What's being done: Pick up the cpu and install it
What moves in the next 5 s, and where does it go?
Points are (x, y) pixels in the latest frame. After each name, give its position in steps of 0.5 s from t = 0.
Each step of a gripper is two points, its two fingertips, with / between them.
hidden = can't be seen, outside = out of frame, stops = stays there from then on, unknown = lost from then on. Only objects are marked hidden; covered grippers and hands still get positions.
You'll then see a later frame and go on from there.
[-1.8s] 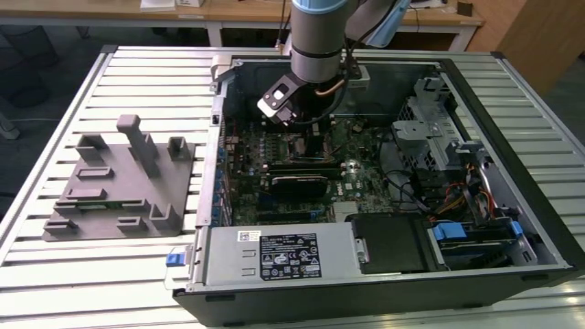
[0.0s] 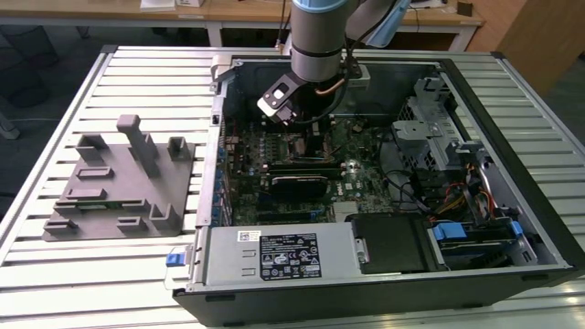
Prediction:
gripper: (309, 165)/(307, 149) (310, 165)/(307, 147) (310, 163)/(307, 145) (310, 159)/(307, 144) (310, 155)/(308, 145) (309, 149)/(309, 148) (309, 147)/(309, 147) stops

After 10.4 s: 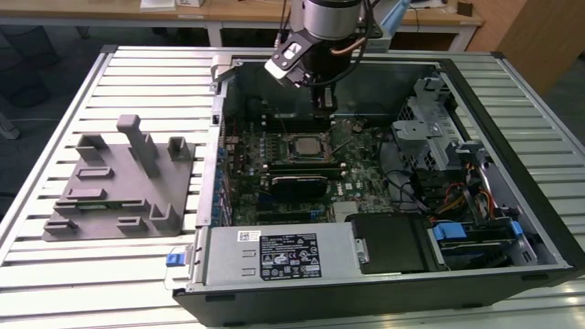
gripper: (318, 134)/(318, 134) (323, 134)/(323, 133) (330, 133)/(330, 133) (339, 133)/(339, 132) (340, 133)/(339, 132) (343, 132)/(343, 132) (348, 132)/(348, 132) (351, 132)/(351, 132) (354, 133)/(354, 133) stops

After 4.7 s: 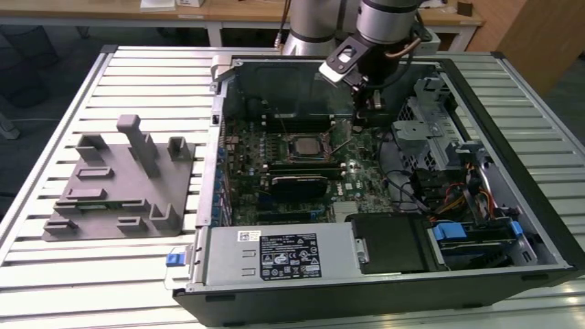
gripper: (357, 133)/(357, 133) (358, 135)/(358, 134) (357, 137)/(357, 137) (356, 139)/(356, 139) (353, 139)/(353, 139) (352, 139)/(352, 139) (352, 139)/(352, 139) (349, 139)/(349, 139) (346, 140)/(346, 139) (343, 140)/(343, 139) (341, 140)/(341, 140)

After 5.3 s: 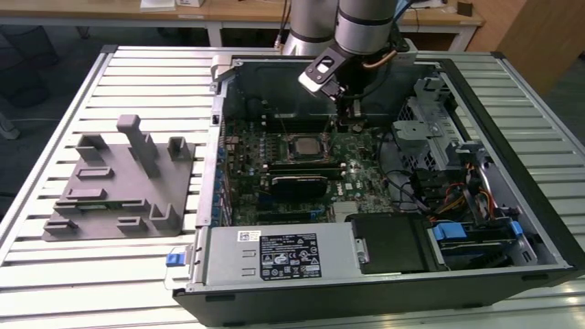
metal CPU socket retention plate: (329, 136) (327, 136) (324, 137) (322, 137) (319, 137) (316, 139) (313, 142) (310, 145) stops
gripper: (341, 140)/(341, 140) (339, 140)/(339, 140) (338, 141)/(338, 140) (335, 141)/(335, 141) (331, 142)/(331, 141) (324, 143)/(324, 143) (315, 144)/(315, 144) (308, 145)/(308, 145) (303, 147)/(303, 146) stops

